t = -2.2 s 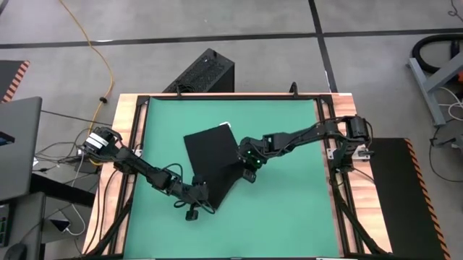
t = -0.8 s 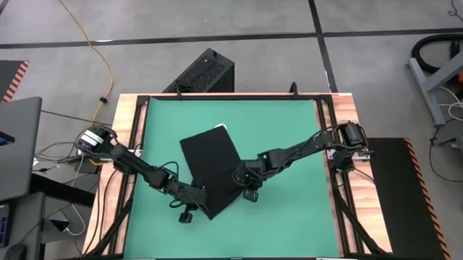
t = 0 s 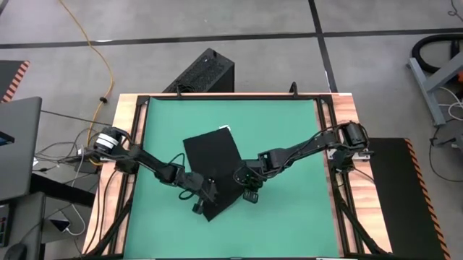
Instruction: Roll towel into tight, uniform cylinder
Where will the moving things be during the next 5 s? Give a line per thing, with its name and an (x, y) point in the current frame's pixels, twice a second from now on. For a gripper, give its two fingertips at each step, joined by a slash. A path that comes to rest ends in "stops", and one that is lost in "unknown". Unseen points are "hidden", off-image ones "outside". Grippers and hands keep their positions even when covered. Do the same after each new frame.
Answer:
black towel: (215, 172) (214, 169) (214, 165) (212, 165) stops
robot's left gripper: (222, 199)/(222, 199) (220, 198)/(220, 198) (219, 200)/(219, 200) (215, 200)/(215, 200) (213, 199)/(213, 199) (225, 218)/(225, 218) (224, 216)/(224, 216) (220, 199)/(220, 199) (217, 196)/(217, 196) (216, 190)/(216, 190) (212, 189)/(212, 189)
robot's right gripper: (244, 192)/(244, 191) (241, 182)/(242, 182) (239, 172)/(240, 172) (238, 174)/(239, 173) stops

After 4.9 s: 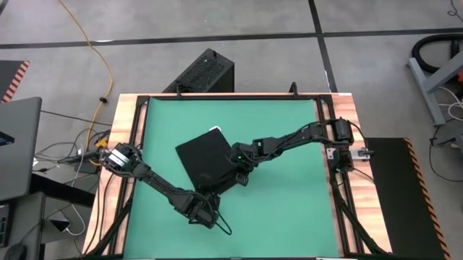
black towel: (210, 162) (210, 162) (210, 162) (209, 162) (209, 163) (212, 165) (217, 168) stops
robot's right gripper: (236, 175)/(236, 173) (239, 168)/(239, 164) (237, 180)/(236, 177) (235, 173)/(235, 170) (236, 176)/(236, 173) (236, 184)/(237, 181) (234, 190)/(235, 187) (234, 180)/(235, 177) (235, 176)/(236, 173) (227, 184)/(227, 180) (232, 189)/(231, 185)

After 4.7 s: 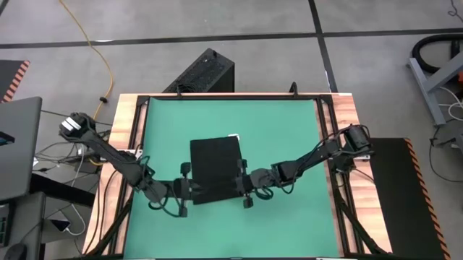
robot's right gripper: (226, 188)/(225, 184) (236, 181)/(236, 177) (237, 182)/(237, 178) (237, 182)/(238, 179) (236, 182)/(237, 179) (238, 188)/(238, 183) (239, 201)/(237, 186) (234, 206)/(231, 192) (238, 197)/(236, 185) (236, 200)/(234, 187) (238, 202)/(235, 189)

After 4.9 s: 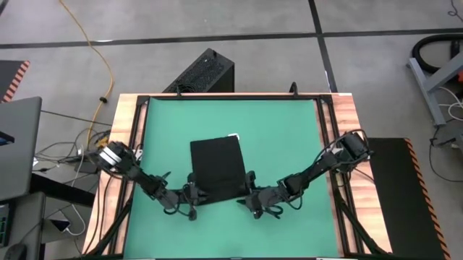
robot's left gripper: (213, 196)/(213, 196) (212, 196)/(212, 196) (212, 198)/(212, 198) (218, 201)/(218, 201) (219, 196)/(219, 196) (220, 198)/(220, 198) (219, 204)/(219, 204) (211, 201)/(211, 201) (226, 206)/(226, 206) (221, 197)/(221, 197) (219, 193)/(219, 193)
robot's right gripper: (237, 202)/(234, 189) (239, 197)/(236, 185) (239, 193)/(239, 185) (239, 194)/(239, 193) (245, 195)/(245, 194) (247, 193)/(247, 193) (246, 183)/(246, 182) (246, 185)/(246, 185) stops

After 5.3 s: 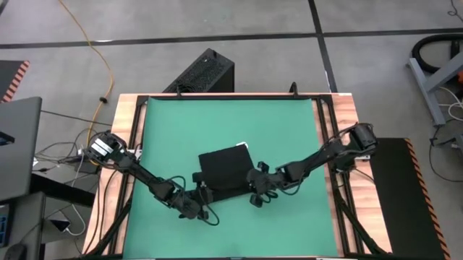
black towel: (227, 173) (228, 172) (228, 172) (227, 172) (224, 171) (224, 171) (223, 171) (223, 172) (223, 172) (228, 179) (229, 183)
robot's left gripper: (218, 192)/(218, 192) (219, 190)/(219, 190) (217, 190)/(217, 190) (218, 192)/(218, 192) (215, 194)/(215, 194) (213, 194)/(213, 194) (211, 194)/(211, 194) (209, 195)/(209, 195) (212, 200)/(212, 200) (213, 190)/(213, 190) (217, 191)/(217, 191)
robot's right gripper: (245, 188)/(246, 185) (250, 194)/(250, 186) (250, 187)/(250, 180) (247, 186)/(247, 180) (247, 178)/(247, 171) (247, 187)/(245, 180) (248, 190)/(245, 179) (250, 184)/(248, 176) (250, 183)/(250, 182) (252, 199)/(252, 198) (250, 199)/(250, 198)

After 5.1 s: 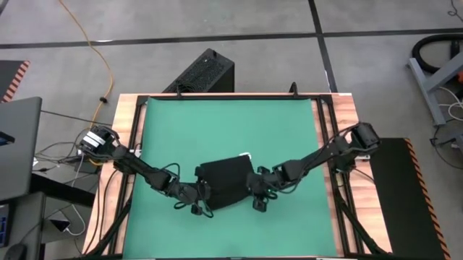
black towel: (228, 183) (226, 179) (224, 176) (221, 173) (221, 173) (225, 175) (228, 176) stops
robot's left gripper: (217, 191)/(217, 191) (216, 191)/(216, 191) (216, 194)/(216, 194) (215, 196)/(215, 196) (216, 190)/(216, 190) (226, 178)/(226, 178) (230, 190)/(230, 190) (230, 190)/(230, 190) (226, 180)/(226, 180) (219, 184)/(219, 184) (226, 190)/(226, 190)
robot's right gripper: (249, 196)/(249, 195) (249, 190)/(249, 190) (245, 183)/(245, 182) (244, 176)/(244, 175) (244, 178)/(245, 177) (246, 186)/(246, 186) (247, 183)/(247, 182) stops

